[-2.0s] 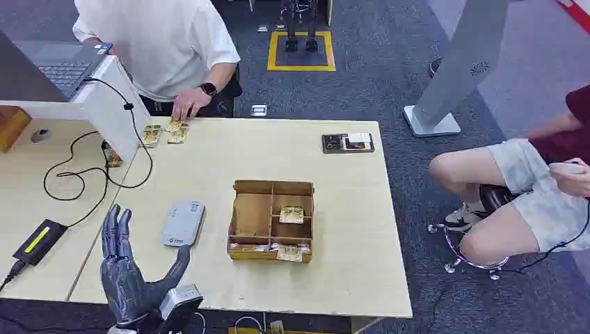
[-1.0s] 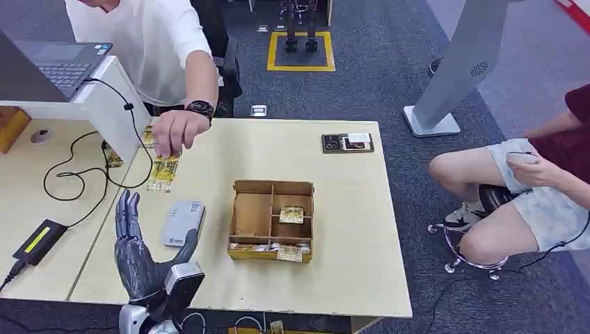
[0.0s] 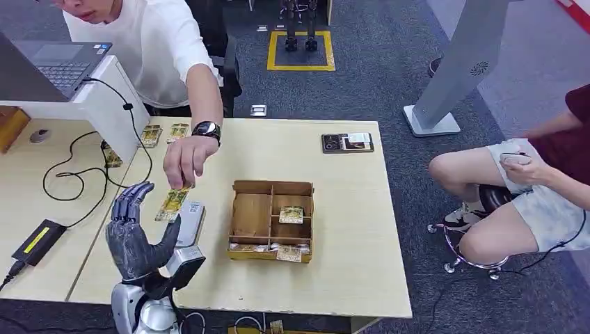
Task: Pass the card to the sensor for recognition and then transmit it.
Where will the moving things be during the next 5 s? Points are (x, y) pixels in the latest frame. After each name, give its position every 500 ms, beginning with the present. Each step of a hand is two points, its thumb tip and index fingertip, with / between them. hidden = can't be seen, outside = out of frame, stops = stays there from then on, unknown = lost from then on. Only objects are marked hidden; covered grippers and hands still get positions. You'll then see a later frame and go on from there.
yellow printed card: (172, 203) (166, 204) (167, 206) (162, 215) (162, 220) (162, 224) (168, 228) (185, 244) (191, 251) (195, 246) (197, 216)
white VR controller: (517, 162) (516, 166) (508, 181) (500, 192) (485, 195) (477, 200) (473, 206) (473, 209) (474, 205) (484, 184) (488, 158)
robot hand: (178, 216)/(152, 185) (157, 208)/(160, 200) (157, 209)/(160, 202) (153, 217)/(157, 210) (155, 221)/(159, 214) (157, 225)/(158, 218) (164, 229)/(164, 221) (183, 242)/(184, 235) (189, 246)/(190, 239) (192, 242)/(194, 235) (191, 215)/(194, 208)
human hand with watch on the left: (170, 179)/(176, 188) (173, 171)/(184, 183) (196, 147)/(203, 149) (197, 143)/(203, 146) (197, 143)/(203, 146) (197, 143)/(203, 146) (197, 143)/(203, 146) (197, 143)/(203, 146) (173, 177)/(184, 192) (167, 190)/(178, 205) (171, 174)/(178, 187)
human hand on the right: (520, 154)/(501, 163) (519, 157)/(501, 167) (510, 172)/(493, 182) (502, 180)/(486, 191) (488, 184)/(476, 197) (480, 189)/(467, 204) (477, 196)/(464, 208) (478, 199)/(465, 210) (478, 195)/(464, 207) (488, 176)/(473, 186) (491, 152)/(476, 159)

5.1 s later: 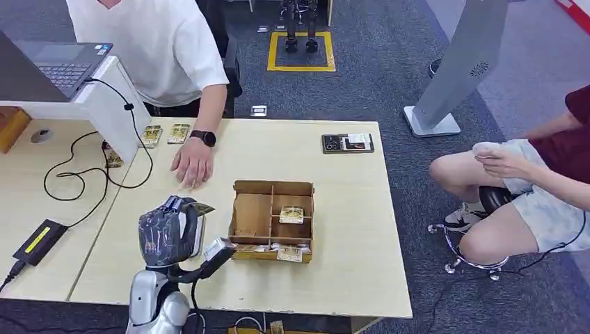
yellow printed card: (197, 209) (191, 182) (186, 172) (187, 171) (188, 171) (188, 167) (185, 153) (178, 131) stops
white VR controller: (489, 152) (476, 144) (471, 144) (474, 143) (477, 141) (490, 140) (521, 142) (556, 149) (542, 150) (528, 151) (516, 155)
robot hand: (191, 209)/(194, 201) (182, 182)/(183, 173) (178, 171)/(181, 164) (180, 171)/(182, 164) (181, 171)/(184, 164) (193, 178)/(184, 156) (207, 194)/(178, 151) (206, 212)/(168, 171) (226, 245)/(207, 205) (246, 278)/(247, 239) (251, 277)/(259, 238)
human hand with watch on the left: (171, 170)/(179, 182) (180, 169)/(184, 176) (185, 163)/(194, 179) (190, 165)/(193, 179) (195, 167)/(193, 179) (194, 165)/(193, 174) (187, 148)/(191, 153) (183, 119)/(188, 120) (175, 129)/(184, 128) (167, 138)/(181, 136) (170, 140)/(180, 140)
human hand on the right: (491, 148)/(476, 154) (478, 138)/(462, 146) (475, 138)/(458, 147) (478, 137)/(461, 145) (480, 136)/(463, 144) (493, 135)/(475, 142) (523, 137)/(506, 140) (556, 141)/(541, 140) (544, 143)/(528, 143) (532, 145)/(515, 145) (519, 149)/(502, 151)

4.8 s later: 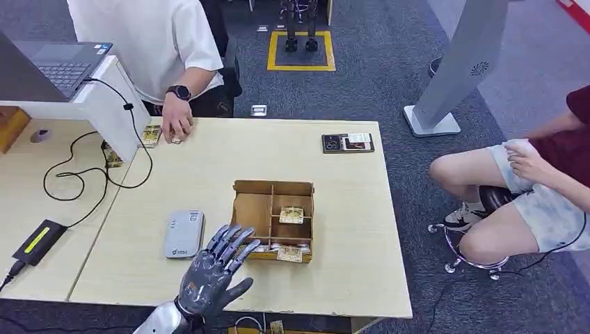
orange printed card: (243, 249) (243, 249) (243, 249) (243, 249) (243, 249) (243, 249) (238, 222) (228, 187) (219, 161) (215, 148) (203, 127)
white VR controller: (519, 151) (511, 159) (506, 166) (503, 170) (502, 173) (501, 163) (505, 137) (491, 121) (482, 110) (484, 105) (492, 109)
robot hand: (251, 280)/(259, 242) (251, 272)/(258, 233) (247, 264)/(254, 224) (240, 260)/(247, 226) (236, 253)/(241, 245) (236, 253)/(241, 246) (227, 223)/(229, 215) (215, 188)/(217, 180) (206, 163)/(209, 155) (204, 150)/(206, 142) (228, 161)/(209, 121)
human hand with watch on the left: (168, 141)/(179, 138) (172, 137)/(182, 141) (175, 135)/(183, 144) (175, 135)/(183, 144) (175, 135)/(183, 144) (176, 135)/(184, 144) (188, 133)/(193, 143) (206, 154)/(226, 165) (221, 155)/(226, 169) (223, 147)/(218, 157) (202, 123)/(206, 134)
human hand on the right: (523, 146)/(506, 148) (515, 154)/(497, 157) (508, 161)/(490, 165) (506, 165)/(489, 169) (505, 167)/(489, 172) (503, 158)/(487, 161) (508, 133)/(490, 137) (495, 116)/(477, 122) (485, 105)/(467, 110) (488, 100)/(469, 104) (496, 106)/(477, 108)

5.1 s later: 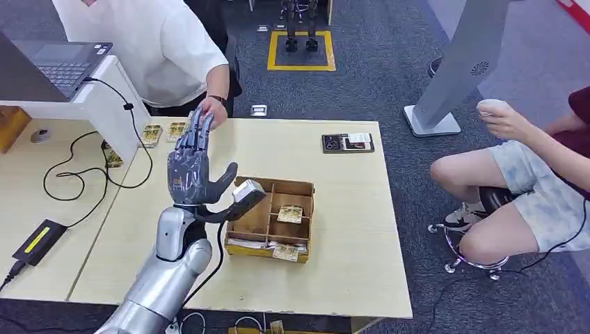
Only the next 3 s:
orange printed card: (200, 122) (179, 130) stops
yellow printed card: (151, 135) (151, 135) (150, 134) (183, 143) (207, 176) (227, 213) (246, 250)
white VR controller: (494, 111) (518, 131) (543, 155) (555, 174) (557, 180) (557, 184) (558, 187)
robot hand: (234, 164)/(210, 116) (235, 169)/(209, 120) (218, 196)/(182, 149) (202, 216)/(157, 172) (184, 223)/(135, 183) (166, 227)/(113, 192) (147, 231)/(91, 200)
human hand with watch on the left: (196, 118)/(203, 128) (172, 125)/(177, 129) (155, 126)/(159, 135) (184, 135)/(191, 142) (202, 151)/(210, 162) (213, 168)/(222, 185) (224, 185)/(234, 209)
human hand on the right: (498, 107)/(478, 110) (528, 119)/(502, 131) (549, 142)/(525, 154) (558, 161)/(537, 173) (560, 167)/(541, 182) (560, 171)/(543, 189) (560, 174)/(546, 196)

